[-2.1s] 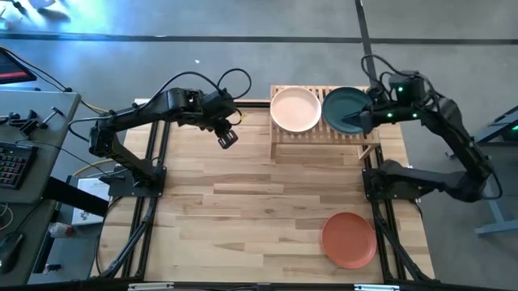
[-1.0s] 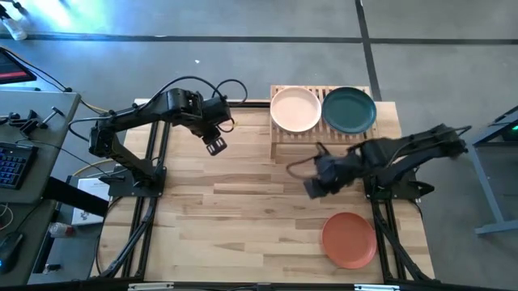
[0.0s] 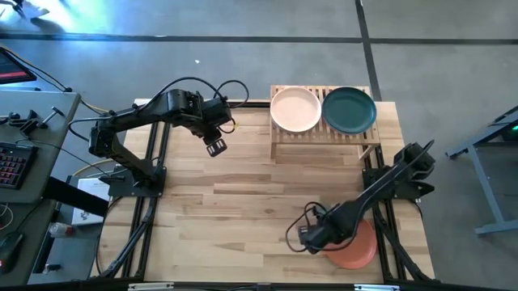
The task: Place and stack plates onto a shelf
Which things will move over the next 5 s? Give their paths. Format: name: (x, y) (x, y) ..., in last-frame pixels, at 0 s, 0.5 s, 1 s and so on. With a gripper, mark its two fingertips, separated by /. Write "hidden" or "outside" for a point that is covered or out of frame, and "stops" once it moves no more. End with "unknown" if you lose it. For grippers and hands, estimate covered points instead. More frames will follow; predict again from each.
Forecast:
red plate: (349, 240) (349, 240) (349, 240) (348, 238) (344, 226) (329, 196) (329, 139) (350, 91) (361, 83) (358, 95) (352, 103)
robot's left gripper: (214, 132)/(217, 136) (214, 132)/(217, 136) (214, 132)/(217, 136) (215, 131)/(217, 136) (218, 130)/(221, 134) (219, 130)/(222, 134) (219, 130)/(222, 134) (220, 130)/(222, 134) (224, 127)/(227, 131) stops
robot's right gripper: (318, 238)/(323, 237) (318, 240)/(323, 239) (321, 243)/(326, 242) (324, 244)/(324, 244) (326, 231)/(326, 231) (312, 211)/(312, 211) (313, 160)/(313, 160) (340, 110)/(340, 110) (353, 101)/(353, 101) (347, 119)/(347, 119) (344, 125)/(344, 125)

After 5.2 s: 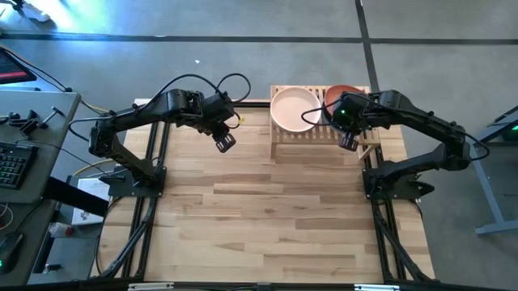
robot's left gripper: (224, 127)/(227, 131) (224, 127)/(227, 131) (224, 127)/(227, 131) (224, 128)/(227, 132) (224, 128)/(227, 132) (220, 133)/(223, 137) (205, 148)/(208, 152) (211, 149)/(213, 152) (212, 154)/(214, 158) (212, 163)/(213, 166) (210, 165)/(211, 168)
robot's right gripper: (345, 125)/(345, 125) (344, 126)/(344, 126) (345, 128)/(346, 124) (345, 124)/(347, 119) (339, 126)/(341, 122) (336, 139)/(337, 136) (336, 146)/(338, 143) (337, 152)/(338, 149) (343, 152)/(344, 150) (351, 146)/(351, 144) (351, 148)/(351, 145)

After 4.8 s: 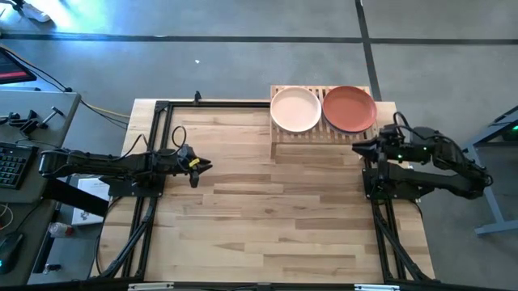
robot's right gripper: (351, 148)/(352, 146) (340, 152)/(341, 150) (326, 154)/(326, 151) (323, 159)/(323, 156) (322, 161)/(322, 158) (323, 161)/(322, 158) (323, 161)/(322, 158) (326, 165)/(326, 161) (331, 173)/(330, 169) stops

